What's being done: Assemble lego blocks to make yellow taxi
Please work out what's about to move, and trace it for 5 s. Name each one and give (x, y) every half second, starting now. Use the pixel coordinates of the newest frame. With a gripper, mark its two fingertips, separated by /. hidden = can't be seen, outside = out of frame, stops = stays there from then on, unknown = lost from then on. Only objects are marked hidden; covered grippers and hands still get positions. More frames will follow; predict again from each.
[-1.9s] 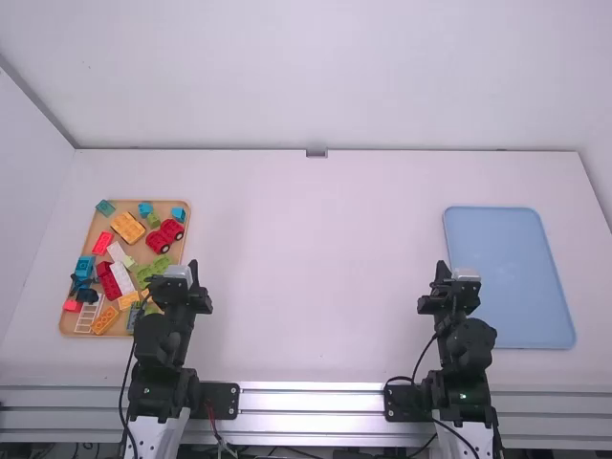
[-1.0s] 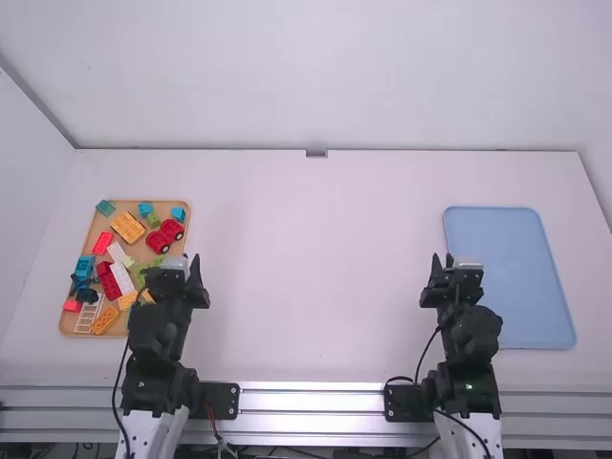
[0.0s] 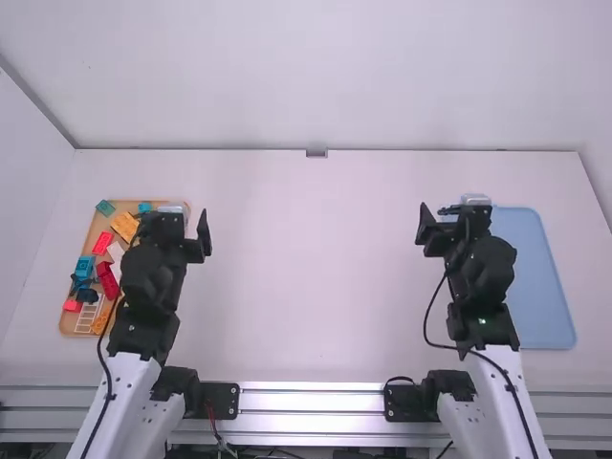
yellow lego car base with wheels: (128, 228) (128, 228) (128, 228) (128, 228) (128, 228) (129, 228) (130, 228) (131, 228) (131, 226) hidden (280, 254)
robot's left gripper: (165, 209)/(204, 211) (138, 196)/(184, 185) (96, 214)/(137, 191) (88, 228)/(121, 202) (109, 238)/(138, 214) (115, 240)/(140, 220) (121, 237)/(146, 218) (125, 237)/(144, 222) (125, 235)/(141, 222) (123, 212)/(145, 203) (244, 227)/(258, 241)
robot's right gripper: (422, 203)/(460, 202) (402, 195)/(444, 193) (397, 196)/(440, 192) (397, 196)/(439, 192) (394, 196)/(436, 192) (393, 197)/(435, 193) (393, 197)/(435, 193) (393, 198)/(435, 193) (393, 198)/(435, 193) (390, 197)/(431, 192) (397, 199)/(440, 193)

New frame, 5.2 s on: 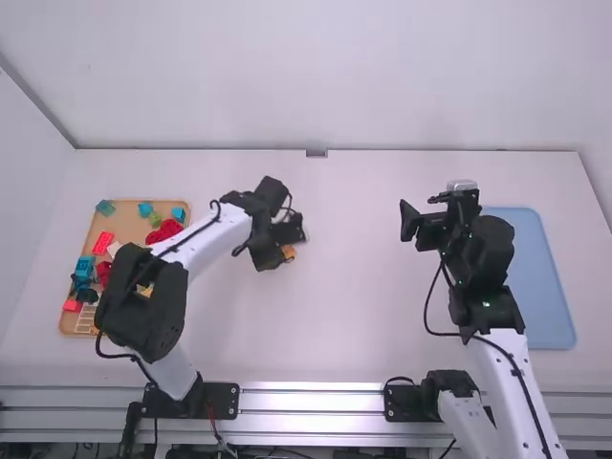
yellow lego car base with wheels: (280, 254) (309, 274) stops
robot's left gripper: (268, 247)/(275, 266) (306, 265)/(304, 286) (307, 267)/(306, 288) (302, 259)/(303, 295) (216, 195)/(252, 206) (124, 274)/(141, 236) (107, 309)/(108, 274) (116, 313)/(122, 285) (127, 308)/(135, 287) (126, 311)/(133, 287) (132, 313)/(138, 291)
robot's right gripper: (402, 201)/(446, 195) (403, 205)/(447, 198) (397, 205)/(441, 197) (397, 205)/(441, 197) (397, 204)/(441, 197) (383, 203)/(426, 191) (379, 201)/(420, 189) (379, 200)/(420, 189) (375, 202)/(416, 190) stops

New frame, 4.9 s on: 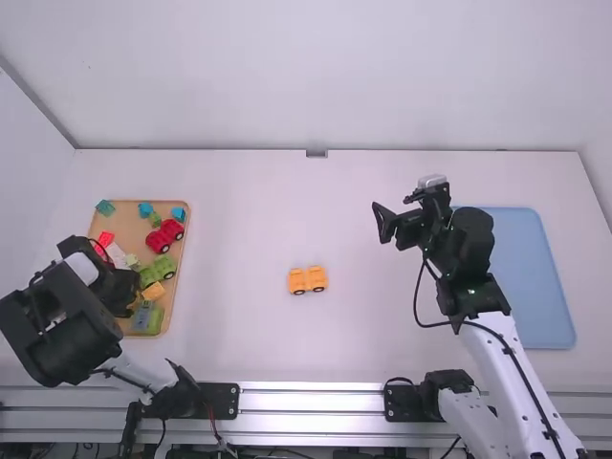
small yellow lego brick: (131, 302) hidden hidden hidden hidden hidden (283, 202) (287, 206) (293, 210) (298, 215) (301, 216)
robot's left gripper: (131, 312)/(138, 290) (133, 310)/(138, 294) (134, 310)/(138, 291) (135, 305)/(137, 298) (130, 291)/(133, 280) (175, 216)/(181, 212) (278, 204)/(281, 210) (298, 215)/(298, 223) (302, 222)/(302, 229) (302, 222)/(302, 229) (308, 226)/(307, 233)
robot's right gripper: (373, 204)/(413, 191) (373, 204)/(413, 191) (371, 205)/(411, 191) (371, 205)/(411, 191) (368, 207)/(407, 192) (348, 203)/(376, 186) (326, 219)/(326, 198) (308, 235)/(302, 209) (299, 228)/(297, 210) (299, 224)/(298, 210) (296, 224)/(295, 212)

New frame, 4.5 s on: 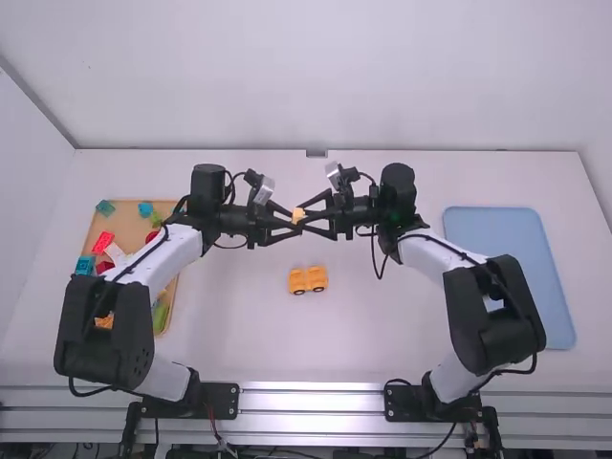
small yellow lego brick: (298, 215) (301, 216) (304, 218) (318, 213) (335, 206) (354, 216) (360, 246) (361, 264) hidden hidden (359, 275)
robot's left gripper: (302, 222)/(302, 229) (308, 226)/(307, 233) (308, 223)/(308, 230) (309, 221)/(309, 228) (302, 213)/(310, 237) (259, 192)/(290, 201) (229, 177)/(262, 183) (224, 176)/(253, 182) (226, 179)/(255, 184) (226, 180)/(255, 184) (238, 185)/(264, 198)
robot's right gripper: (299, 224)/(298, 210) (296, 224)/(295, 212) (295, 221)/(295, 211) (297, 218)/(297, 210) (307, 202)/(309, 195) (352, 207)/(361, 203) (352, 252)/(355, 243) (352, 265)/(353, 256) (349, 276)/(349, 266) (352, 291)/(354, 265) (353, 271)/(357, 236)

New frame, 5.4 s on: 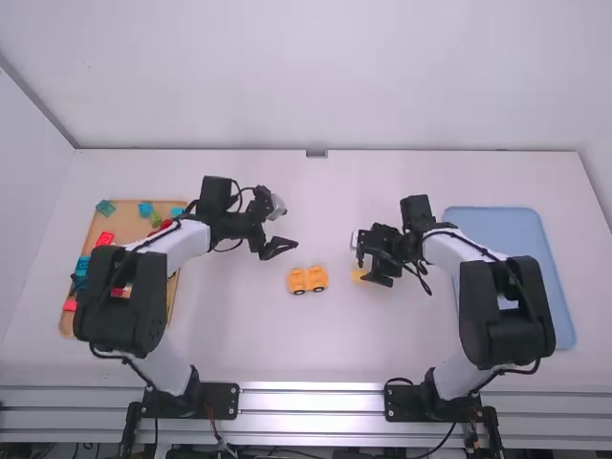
yellow lego car base with wheels: (308, 279) (308, 279) (308, 279) (308, 279) (308, 279) (308, 279) (307, 280) (306, 281) (307, 281) (308, 281) (315, 267)
small yellow lego brick: (361, 274) (361, 274) (361, 274) (361, 274) (361, 273) (358, 278) (344, 271) (344, 271) (343, 270) (341, 269) (331, 267)
robot's left gripper: (287, 212)/(297, 244) (296, 226)/(303, 258) (298, 238)/(308, 271) (298, 242)/(308, 276) (298, 241)/(308, 276) (299, 247)/(309, 281) (309, 259)/(317, 292) (303, 271)/(309, 303) (307, 271)/(310, 295) (309, 273)/(310, 293) (317, 260)/(317, 280)
robot's right gripper: (362, 277)/(364, 241) (357, 286)/(358, 250) (361, 278)/(360, 248) (358, 281)/(358, 263) (358, 278)/(358, 269) (356, 283)/(355, 274) (344, 276)/(342, 267) (344, 276)/(342, 268) (343, 276)/(342, 267) (340, 275)/(339, 266) (331, 271)/(330, 262)

